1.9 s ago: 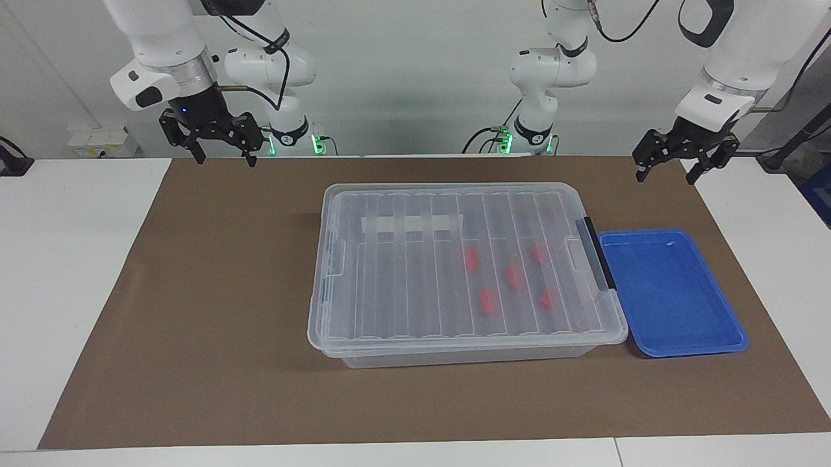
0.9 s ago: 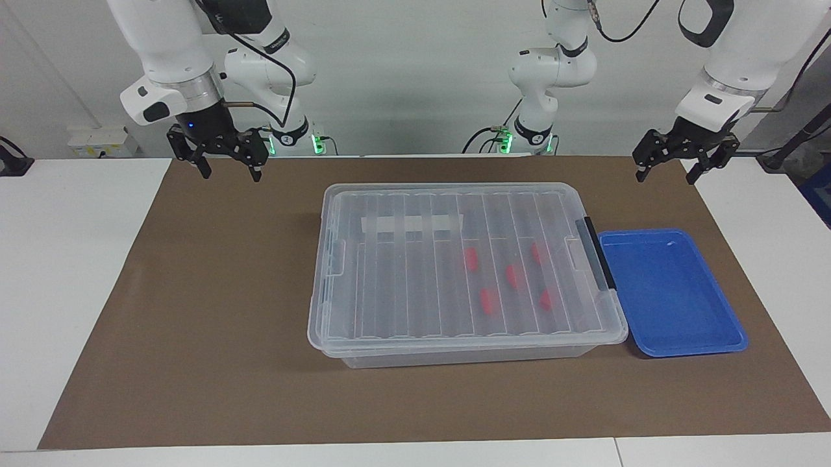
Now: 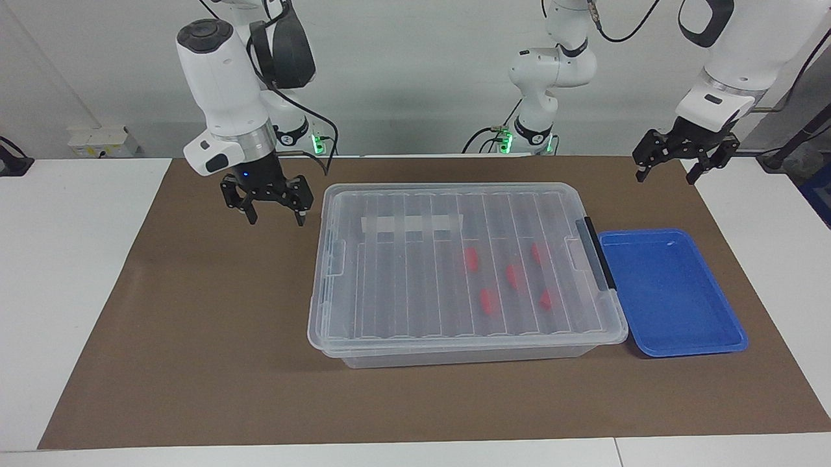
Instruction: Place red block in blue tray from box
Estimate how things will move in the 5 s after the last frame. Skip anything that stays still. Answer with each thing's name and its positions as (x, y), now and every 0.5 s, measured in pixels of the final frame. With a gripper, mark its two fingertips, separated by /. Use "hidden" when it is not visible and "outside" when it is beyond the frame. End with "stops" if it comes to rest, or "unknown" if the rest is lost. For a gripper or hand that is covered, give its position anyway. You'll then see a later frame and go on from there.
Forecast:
clear plastic box lid: (462, 265) (462, 265) (462, 265) (439, 265) (408, 266) (374, 266) (352, 266) stops
robot's left gripper: (643, 178)/(690, 180) (643, 178)/(690, 180) (643, 178)/(690, 180) (636, 177)/(683, 179) (635, 176)/(682, 179) (633, 203)/(674, 198) (585, 206)/(622, 198) (526, 238)/(562, 230) (515, 261)/(549, 254) (493, 280)/(524, 271) (495, 279)/(528, 274)
robot's right gripper: (262, 225)/(306, 227) (290, 249)/(332, 250) (290, 249)/(331, 250) (277, 246)/(318, 247) (231, 249)/(274, 244) (193, 252)/(237, 244) (179, 252)/(223, 244) (168, 252)/(213, 243) (169, 241)/(215, 234) (185, 210)/(232, 213) (186, 202)/(232, 207)

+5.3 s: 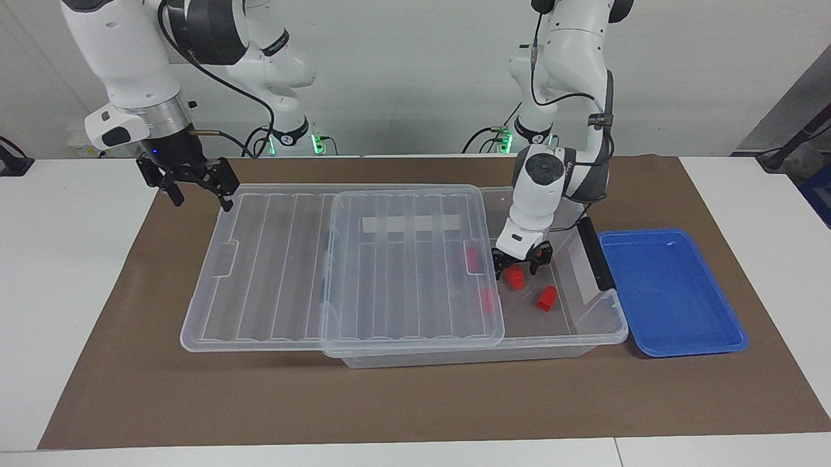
clear plastic box lid: (345, 266) (345, 266) (345, 266) (345, 266) (345, 266) (345, 266) (345, 266) (345, 266) (349, 266) (372, 266) (400, 266)
red block: (514, 276) (517, 278) (520, 273) (579, 224) (682, 216) (680, 240) (656, 269) (651, 279) stops
robot's left gripper: (498, 279)/(531, 274) (505, 280)/(524, 278) (517, 270)/(530, 268) (564, 219)/(579, 217) (676, 209)/(692, 209) (666, 244)/(681, 244) (647, 269)/(660, 268) (644, 280)/(656, 280) (643, 285)/(655, 284) (641, 285)/(657, 285) (636, 279)/(669, 278)
robot's right gripper: (182, 203)/(227, 208) (182, 203)/(227, 208) (179, 203)/(224, 208) (178, 203)/(223, 208) (185, 195)/(230, 200) (185, 179)/(230, 185) (166, 213)/(191, 217) (179, 248)/(179, 249) (194, 259)/(195, 259) (226, 259)/(227, 259) (264, 255)/(265, 255)

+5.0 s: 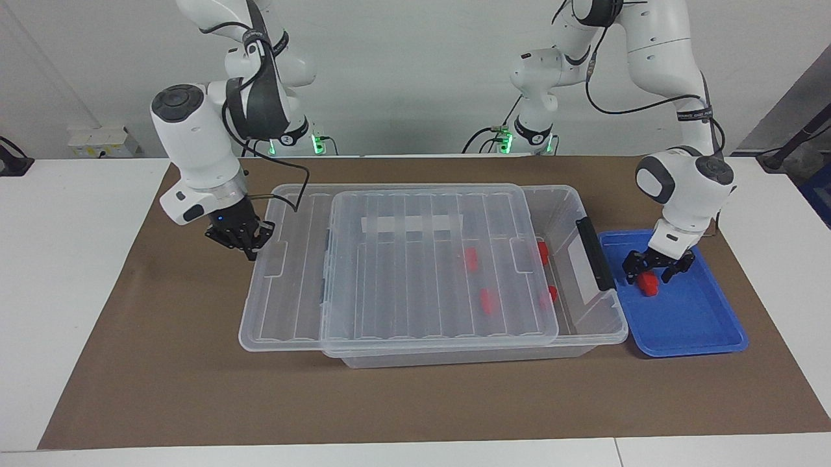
clear plastic box lid: (397, 266) (430, 266) (449, 265) (458, 265) stops
robot's left gripper: (635, 281)/(668, 279) (661, 222)/(702, 223) (651, 195)/(695, 199) (632, 197)/(678, 203) (626, 190)/(674, 197) (625, 175)/(673, 182) (609, 171)/(655, 175) (617, 166)/(663, 168) stops
robot's right gripper: (262, 255)/(262, 255) (290, 247)/(290, 247) (304, 243)/(304, 243) (313, 240)/(314, 240) (310, 238)/(310, 238) (250, 216)/(272, 216) (191, 177)/(239, 180) (186, 170)/(235, 172) stops

